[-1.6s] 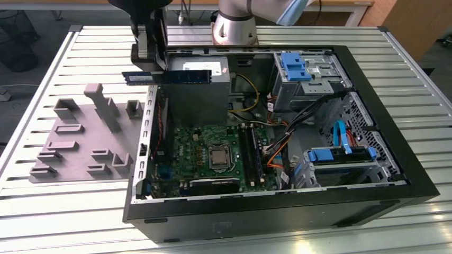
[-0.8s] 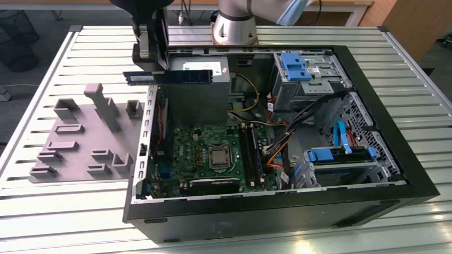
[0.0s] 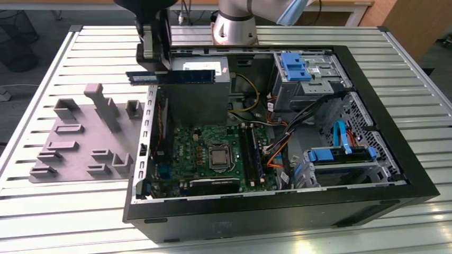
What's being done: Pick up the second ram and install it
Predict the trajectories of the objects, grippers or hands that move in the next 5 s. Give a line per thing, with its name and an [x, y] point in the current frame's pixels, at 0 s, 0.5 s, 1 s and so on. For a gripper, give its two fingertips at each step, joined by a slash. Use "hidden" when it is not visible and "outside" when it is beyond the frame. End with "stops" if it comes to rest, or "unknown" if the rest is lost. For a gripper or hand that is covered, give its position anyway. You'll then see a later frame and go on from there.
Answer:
blue RAM stick: [171, 77] [173, 77] [176, 77] [178, 77] [180, 77] [181, 77] [183, 77] [185, 77] [186, 77] stops
gripper: [166, 82]/[166, 84] [173, 82]/[173, 84] [173, 82]/[173, 84] [173, 82]/[173, 84] [175, 82]/[175, 84] [178, 82]/[177, 84] [179, 82]/[179, 83] [179, 82]/[179, 83] [179, 82]/[179, 83] [180, 82]/[180, 83] [184, 81]/[184, 83]

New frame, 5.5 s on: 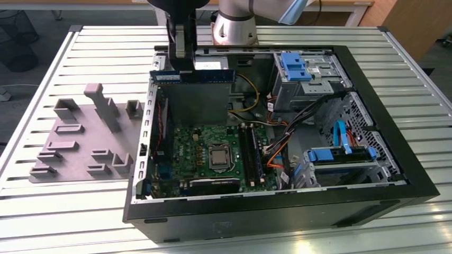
blue RAM stick: [193, 76] [195, 76] [196, 76] [197, 76] [199, 76] [206, 76] [213, 76] [220, 75] [228, 75] stops
gripper: [188, 81]/[188, 83] [190, 81]/[190, 83] [191, 81]/[191, 83] [191, 81]/[191, 83] [193, 81]/[193, 83] [198, 81]/[198, 83] [206, 81]/[206, 83] [213, 81]/[213, 82] [221, 80]/[221, 82] stops

